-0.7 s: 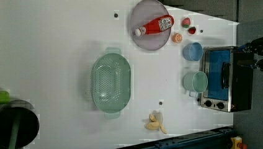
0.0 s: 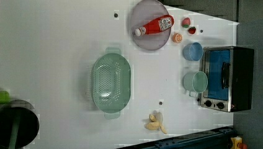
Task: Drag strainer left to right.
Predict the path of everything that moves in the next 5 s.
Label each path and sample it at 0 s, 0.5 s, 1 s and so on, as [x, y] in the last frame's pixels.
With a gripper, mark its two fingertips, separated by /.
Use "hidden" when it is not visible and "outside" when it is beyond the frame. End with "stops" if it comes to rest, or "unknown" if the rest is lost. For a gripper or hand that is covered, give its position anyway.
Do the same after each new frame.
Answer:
green strainer: [111, 83] [111, 83] [111, 83] [111, 83] [111, 83] [114, 82] [123, 80] [140, 80] [157, 78] [167, 80] [172, 81]
robot gripper: outside outside [115, 79]/[122, 102] [115, 78]/[120, 100] [114, 77]/[118, 97] [118, 75]/[121, 93] [127, 72]/[129, 90] [144, 72]/[145, 90] [160, 70]/[161, 87] [168, 73]/[169, 89] [174, 72]/[175, 88]

